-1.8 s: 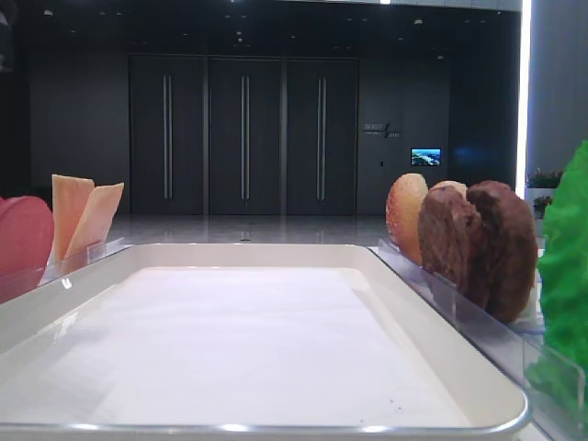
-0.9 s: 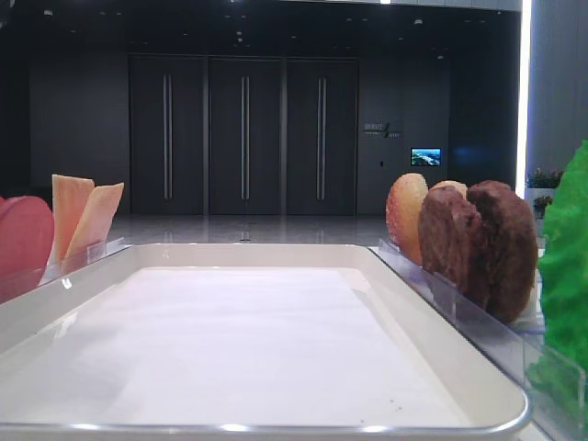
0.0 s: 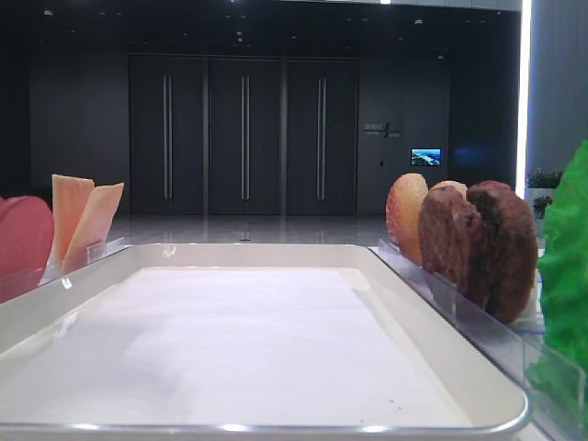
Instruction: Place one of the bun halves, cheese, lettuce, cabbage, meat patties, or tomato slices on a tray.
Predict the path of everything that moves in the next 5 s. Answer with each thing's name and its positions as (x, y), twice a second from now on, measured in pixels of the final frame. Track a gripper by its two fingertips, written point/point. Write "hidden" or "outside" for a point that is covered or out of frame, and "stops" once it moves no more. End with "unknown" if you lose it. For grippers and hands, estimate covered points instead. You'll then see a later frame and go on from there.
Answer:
toasted bun half: hidden (108, 135) (188, 152) (194, 143) (208, 194) (223, 245) (228, 274) (223, 281) (219, 287) (217, 288) (211, 294)
robot's left gripper: outside (97, 88)/(118, 78) (180, 110)/(195, 92) (181, 103)/(192, 83) (209, 180)/(220, 161) (217, 223)/(228, 203) (217, 227)/(227, 207) (213, 233)/(224, 213) (207, 242)/(219, 223) (207, 242)/(218, 224) (202, 249)/(213, 232)

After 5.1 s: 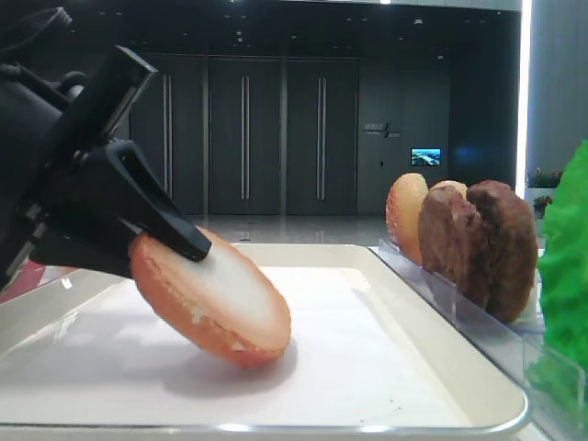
toasted bun half: (210, 296) (206, 300) (201, 304) (197, 309) (199, 311) (186, 346) stops
robot's left gripper: (200, 251)/(214, 231) (183, 276)/(229, 209) (188, 269)/(234, 199) (181, 276)/(232, 207) (156, 257)/(211, 191) (123, 229)/(185, 171) (20, 138)/(91, 97) outside outside stops

